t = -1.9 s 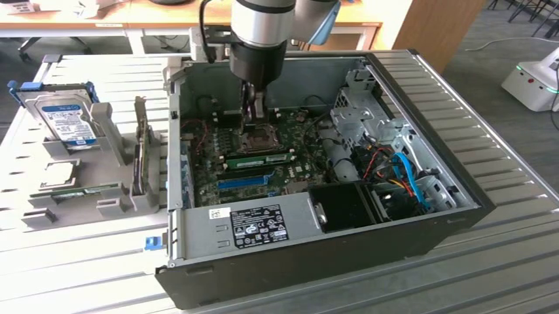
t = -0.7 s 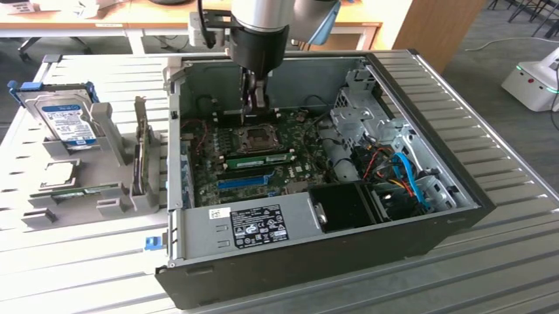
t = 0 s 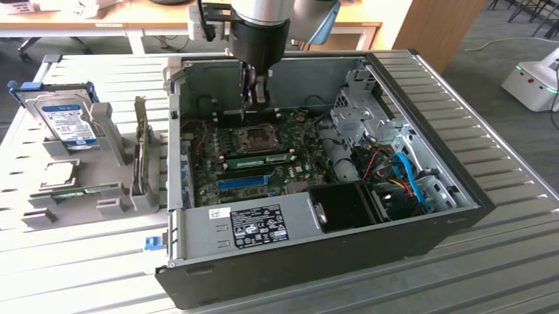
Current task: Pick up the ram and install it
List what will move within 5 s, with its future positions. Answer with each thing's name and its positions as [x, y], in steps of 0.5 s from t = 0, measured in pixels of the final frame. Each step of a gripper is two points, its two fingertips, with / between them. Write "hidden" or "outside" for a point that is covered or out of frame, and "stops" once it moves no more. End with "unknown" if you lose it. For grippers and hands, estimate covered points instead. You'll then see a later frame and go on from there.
robot gripper: [242, 121]/[243, 118] [242, 121]/[243, 118] [244, 121]/[245, 118] [248, 120]/[249, 117] [252, 120]/[253, 116] [257, 120]/[258, 116] [261, 120]/[262, 116] stops

